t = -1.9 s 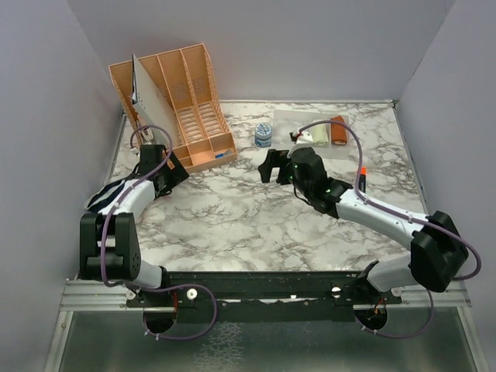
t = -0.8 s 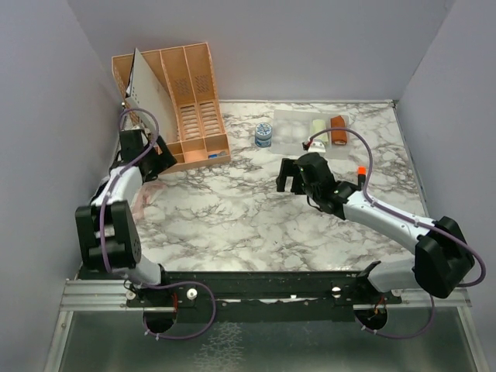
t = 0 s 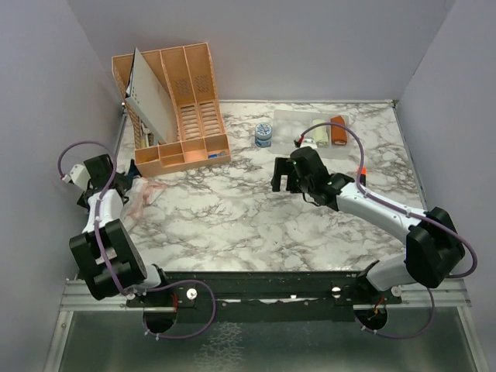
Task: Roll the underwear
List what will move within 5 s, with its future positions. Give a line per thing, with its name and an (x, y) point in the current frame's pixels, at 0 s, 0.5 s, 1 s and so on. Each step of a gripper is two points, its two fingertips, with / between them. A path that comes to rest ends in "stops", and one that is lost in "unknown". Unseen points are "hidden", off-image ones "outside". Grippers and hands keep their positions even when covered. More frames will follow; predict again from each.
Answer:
navy underwear with white trim: (116, 184) (118, 183) (115, 150) (136, 138) (163, 173) (151, 168) (153, 189) (153, 193) (153, 193) (135, 171) (145, 147)
white underwear with pink trim: (143, 198) (143, 198) (130, 165) (135, 150) hidden (157, 199) (164, 206) (166, 208) (166, 208) (157, 202) (155, 201)
robot's left gripper: (108, 207)/(120, 185) (112, 200)/(118, 192) (105, 167)/(105, 167) (147, 128)/(147, 128) (167, 190)/(167, 190) (133, 151)/(133, 151) (133, 185)/(158, 173) (118, 199)/(141, 183) (137, 184)/(143, 178) (127, 158)/(127, 158) (124, 128)/(124, 128)
robot's right gripper: (273, 182)/(298, 181) (271, 185)/(297, 184) (272, 185)/(297, 184) (275, 186)/(301, 186) (277, 196)/(303, 197) (275, 198)/(300, 199) stops

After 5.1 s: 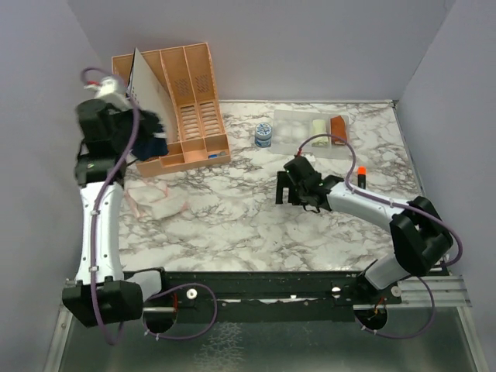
navy underwear with white trim: (149, 142) (263, 207) (262, 232) (262, 232) (258, 230) (276, 210) (298, 187) (335, 169) (303, 195) (277, 213) (272, 220)
robot's left gripper: (158, 118)/(158, 118) (268, 183)/(268, 183) (250, 205)/(273, 205) (218, 201)/(242, 197) (220, 201)/(243, 198) (204, 183)/(229, 177) (202, 190)/(226, 185) (210, 194)/(234, 189) (206, 195)/(230, 190) (160, 185)/(187, 173) (191, 177)/(218, 176)
robot's right gripper: (280, 197)/(305, 198) (328, 164)/(353, 175) (299, 207)/(316, 210) (282, 232)/(294, 235) (286, 217)/(286, 217) (303, 152)/(303, 152) (326, 144)/(326, 144) (353, 135)/(353, 135) (299, 168)/(299, 168) (258, 177)/(258, 177) (298, 176)/(318, 176)

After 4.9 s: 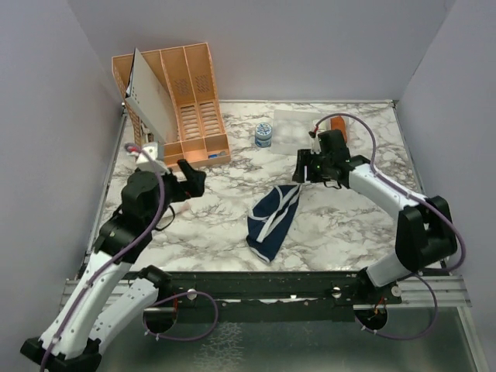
navy underwear with white trim: (272, 220) (272, 220) (272, 220) (272, 220) (272, 221) (283, 225) (292, 229) (295, 230) (295, 230) (282, 218) (270, 209)
robot's left gripper: (178, 177)/(205, 173) (201, 188)/(227, 186) (190, 193)/(216, 187) (191, 195)/(216, 189) (193, 195)/(218, 190) (229, 188)/(251, 190) (279, 172)/(296, 184) (297, 174)/(309, 190) (305, 186)/(310, 196) (281, 183)/(281, 183) (230, 196)/(230, 196)
robot's right gripper: (293, 178)/(308, 177) (271, 205)/(289, 206) (256, 230)/(269, 236) (256, 230)/(265, 235) (258, 226)/(258, 226) (317, 242)/(317, 242) (330, 250)/(335, 253) (329, 242)/(344, 256) (330, 240)/(345, 256) (318, 232)/(335, 245) (306, 201)/(323, 213)

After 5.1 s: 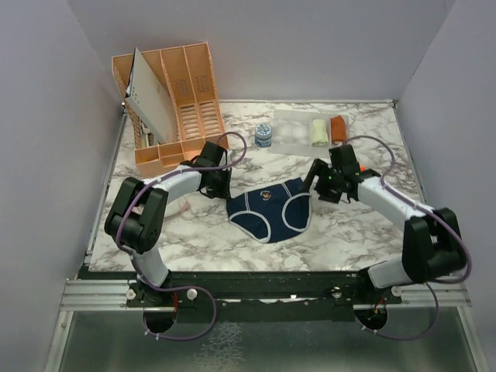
navy underwear with white trim: (270, 210) (270, 210) (270, 210) (270, 210) (267, 203) (263, 198) (265, 226) (267, 219) (268, 213) stops
robot's left gripper: (229, 197)/(229, 197) (219, 194)/(235, 193) (227, 195)/(234, 194) (233, 194)/(233, 194) (226, 184)/(226, 184) (212, 189)/(212, 189) (220, 205)/(220, 205) (219, 187)/(230, 186) (207, 197)/(230, 194) (216, 216)/(227, 213) (223, 215)/(228, 213)
robot's right gripper: (300, 188)/(318, 197) (292, 171)/(309, 173) (292, 176)/(303, 177) (296, 177)/(296, 177) (300, 167)/(300, 167) (316, 180)/(316, 180) (309, 194)/(309, 194) (303, 178)/(306, 178) (291, 170)/(305, 171) (258, 181)/(269, 179) (242, 186)/(252, 183)

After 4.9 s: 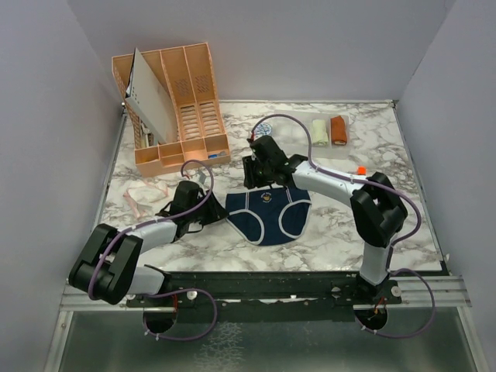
navy underwear with white trim: (268, 213) (268, 213) (268, 213) (268, 213) (267, 213) (267, 213) (267, 214) (270, 213) (274, 213) (279, 212) (280, 212)
robot's left gripper: (223, 215)/(228, 213) (224, 214)/(228, 213) (226, 213)/(226, 213) (226, 214)/(226, 214) (225, 215)/(228, 213) (226, 215)/(228, 215) (224, 218)/(224, 218) (233, 211)/(233, 211) (265, 206)/(265, 206) (291, 204)/(291, 204) (297, 205)/(297, 205)
robot's right gripper: (245, 185)/(255, 182) (234, 192)/(243, 189) (223, 194)/(233, 191) (221, 198)/(229, 196) (225, 196)/(227, 195) (226, 196)/(226, 195) (226, 196)/(226, 196) (229, 189)/(229, 189) (254, 185)/(254, 185) (276, 183)/(276, 183) (284, 182)/(284, 182)

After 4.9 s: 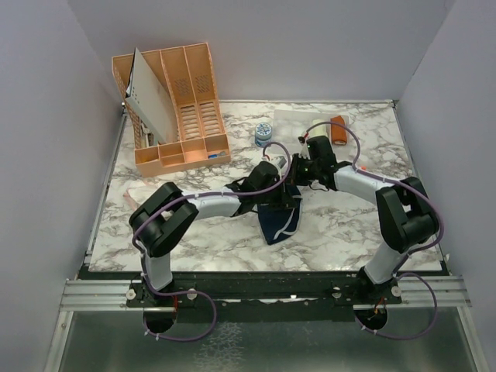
navy underwear with white trim: (280, 212) (283, 212) (285, 212) (286, 212) (286, 211) (285, 211) (286, 210) (286, 208) (284, 209) (269, 216) (256, 222)
robot's left gripper: (296, 205)/(296, 205) (301, 205)/(301, 205) (305, 209)/(312, 208) (284, 205)/(304, 205) (249, 222)/(270, 220) (251, 224)/(272, 223) (254, 223)/(274, 224) (257, 224)/(277, 225) (247, 221)/(268, 222) (214, 206)/(237, 203) (217, 213)/(239, 212)
robot's right gripper: (283, 182)/(283, 182) (288, 183)/(288, 183) (291, 179)/(299, 179) (296, 175)/(310, 175) (296, 187)/(303, 187) (297, 181)/(297, 181) (295, 176)/(297, 176) (294, 174)/(312, 173) (288, 191)/(306, 191) (266, 215)/(281, 218) (285, 219)/(303, 222)

